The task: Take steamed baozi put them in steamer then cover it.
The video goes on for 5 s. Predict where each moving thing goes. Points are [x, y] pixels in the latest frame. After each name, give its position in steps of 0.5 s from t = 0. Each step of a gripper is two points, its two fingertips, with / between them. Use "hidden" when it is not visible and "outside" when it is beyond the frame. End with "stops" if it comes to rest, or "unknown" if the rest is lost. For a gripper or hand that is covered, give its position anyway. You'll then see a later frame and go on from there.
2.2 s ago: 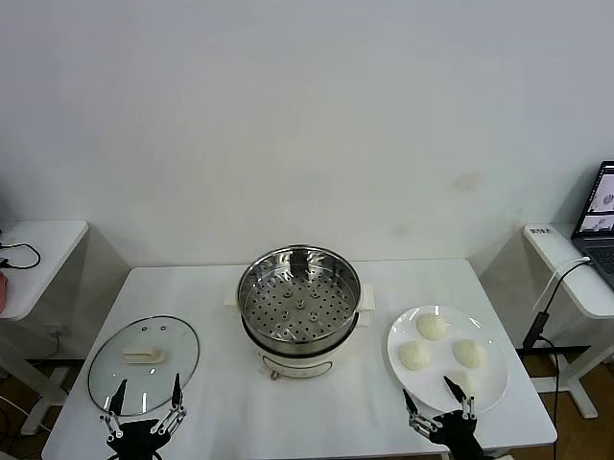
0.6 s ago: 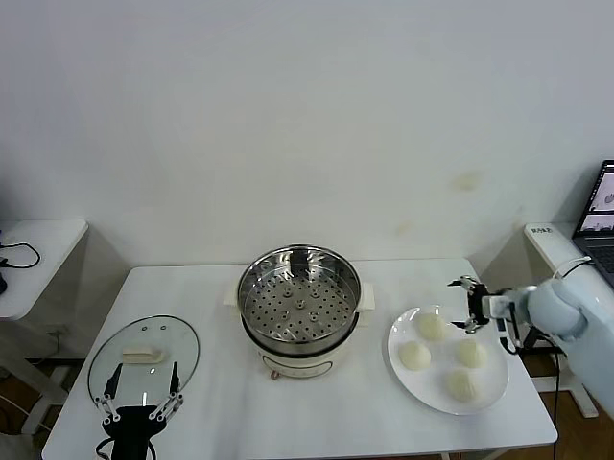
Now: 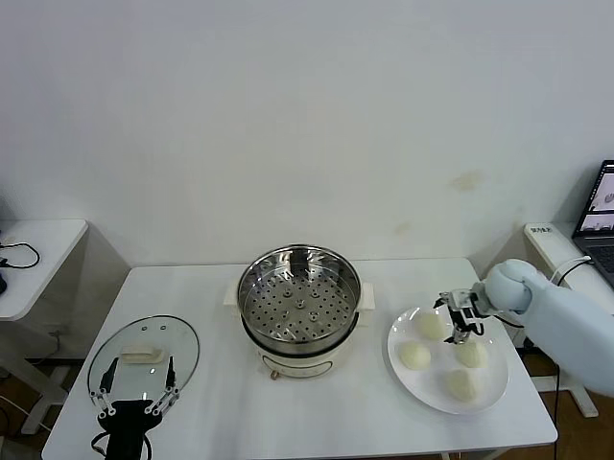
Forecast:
white baozi: [432, 327] [431, 326] [432, 320] [436, 309] [424, 280] [373, 243] [317, 248] [291, 266] [293, 269] [294, 272] [296, 273]
robot's left gripper: [117, 360]/[170, 359] [115, 358]/[169, 356] [115, 357]/[169, 356] [119, 356]/[173, 355] [121, 356]/[174, 354] [114, 354]/[166, 351] [103, 351]/[157, 348] [101, 351]/[155, 347] [100, 349]/[154, 346] [100, 349]/[155, 345] [102, 340]/[157, 338]
robot's right gripper: [435, 309]/[443, 342] [430, 311]/[437, 341] [429, 315]/[435, 337] [434, 312]/[440, 332] [425, 267]/[430, 290] [364, 222]/[372, 245] [298, 247]/[314, 266] [282, 260]/[303, 273] [283, 267]/[305, 276] [280, 259]/[311, 272] [305, 240]/[333, 264]

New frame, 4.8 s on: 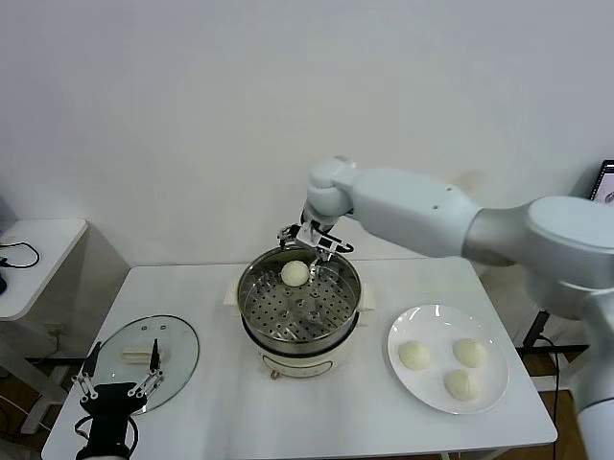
white baozi: [414, 356] [414, 356] [414, 356] [414, 356] [414, 356] [414, 356] [414, 353] [425, 317] [390, 259] [308, 261] [273, 289]
robot's left gripper: [100, 343]/[155, 341] [108, 338]/[163, 337] [116, 337]/[169, 337] [114, 339]/[167, 339] [115, 339]/[168, 339] [115, 340]/[168, 340] [116, 339]/[169, 339] [124, 332]/[176, 333] [121, 328]/[174, 329] [109, 325]/[164, 325] [107, 323]/[162, 323]
robot's right gripper: [287, 247]/[317, 265] [355, 241]/[378, 272] [418, 286]/[434, 321] [423, 319]/[437, 355] [419, 336]/[431, 370] [413, 342]/[421, 370] [414, 343]/[421, 364] [424, 304]/[430, 327] [385, 247]/[390, 271] [308, 253]/[312, 277] [278, 280]/[281, 303]

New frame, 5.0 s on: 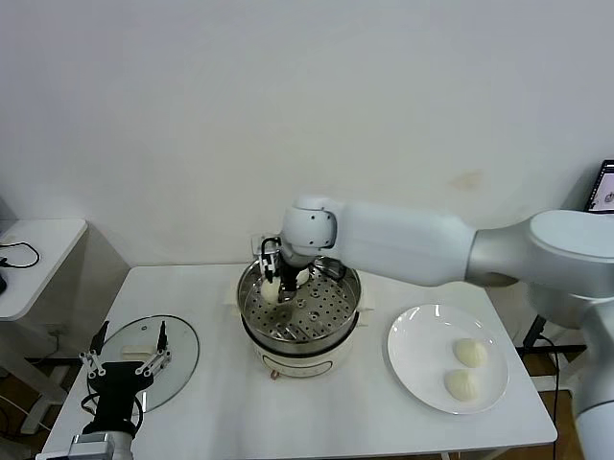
white baozi: [462, 385] [462, 385] [462, 385] [462, 385] [462, 385] [462, 385] [462, 385] [462, 382] [459, 363] [456, 345] [424, 310]
robot's left gripper: [107, 323]/[162, 323] [108, 323]/[162, 322] [110, 321]/[164, 321] [115, 323]/[170, 324] [124, 332]/[178, 334] [129, 339]/[182, 341] [129, 341]/[182, 342] [129, 341]/[181, 342] [130, 339]/[183, 341] [130, 335]/[183, 337] [126, 331]/[180, 333]
robot's right gripper: [278, 280]/[281, 303] [269, 285]/[271, 310] [277, 268]/[282, 302] [350, 261]/[363, 296] [431, 306]/[447, 343] [463, 350]/[479, 389] [466, 366]/[481, 405] [463, 372]/[474, 404] [462, 372]/[471, 401] [458, 342]/[466, 369] [440, 287]/[446, 314]

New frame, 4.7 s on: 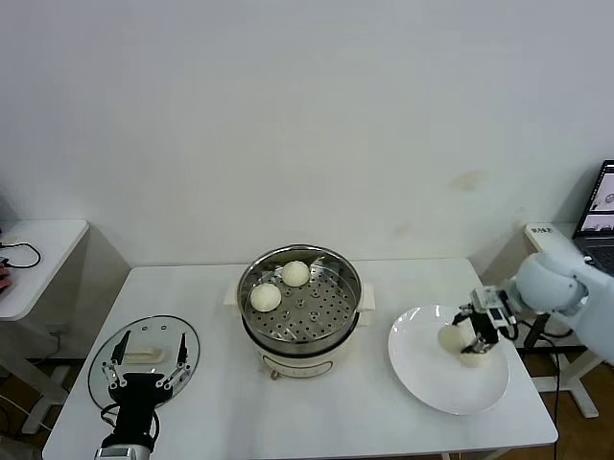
white baozi: [455, 337] [403, 292] [349, 262] [305, 294] [295, 318] [297, 327] stops
robot's left gripper: [129, 333]/[182, 335] [122, 331]/[176, 333] [110, 328]/[165, 329] [102, 332]/[158, 330] [103, 334]/[158, 331] [105, 333]/[160, 331] [104, 330]/[159, 328] [114, 324]/[168, 325] [125, 328]/[177, 331] stops
robot's right gripper: [454, 325]/[461, 351] [418, 261]/[424, 288] [344, 249]/[355, 275] [293, 286]/[312, 307] [285, 313]/[308, 330] [284, 321]/[313, 336] [288, 295]/[322, 316] [362, 254]/[385, 286] [442, 290]/[455, 326] [478, 329]/[488, 365] [483, 339]/[491, 374]

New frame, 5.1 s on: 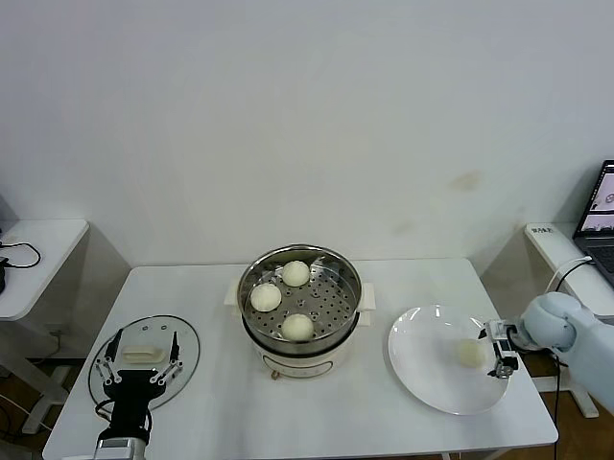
white baozi: [470, 353] [472, 345] [473, 338] [454, 316] [403, 272] [348, 271] [326, 286] [322, 291] stops
robot's right gripper: [481, 340]/[488, 375] [472, 341]/[477, 371] [475, 341]/[479, 367] [462, 304]/[466, 329] [408, 255]/[412, 282] [349, 258]/[352, 286] [329, 276]/[331, 302] [327, 283]/[328, 309] [328, 271]/[328, 304] [338, 260]/[333, 296] [358, 243]/[334, 274]

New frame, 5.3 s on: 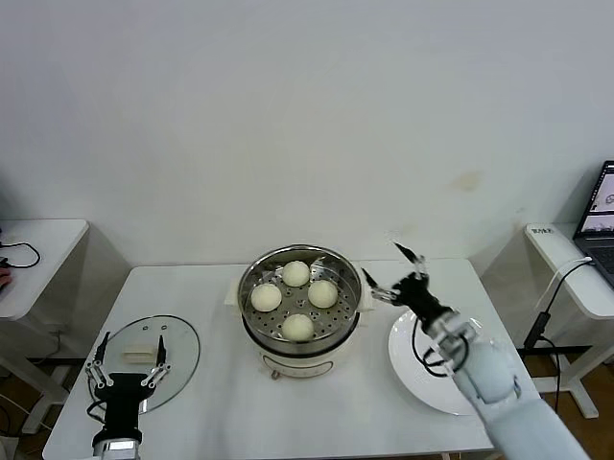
glass lid with cream handle: [144, 365] [144, 365] [144, 365] [144, 365] [144, 364] [145, 363] [148, 358] [146, 358] [142, 356] [122, 351] [113, 319]
robot's left gripper: [108, 334]/[160, 337] [111, 330]/[143, 349] [128, 344]/[135, 368] [131, 337]/[132, 360] [135, 325]/[135, 348] [134, 318]/[135, 341] [137, 322]/[139, 337] [137, 331]/[138, 333] [132, 326]/[134, 328] [108, 317]/[110, 319] [94, 282]/[97, 285]
robot's right gripper: [397, 245]/[363, 267] [481, 293]/[441, 300] [514, 324]/[470, 325] [525, 336]/[480, 335] [524, 342]/[478, 341] [523, 344]/[478, 343] [520, 344]/[475, 344] [516, 345]/[472, 345] [514, 343]/[469, 344] [506, 340]/[461, 342] [492, 338]/[449, 343]

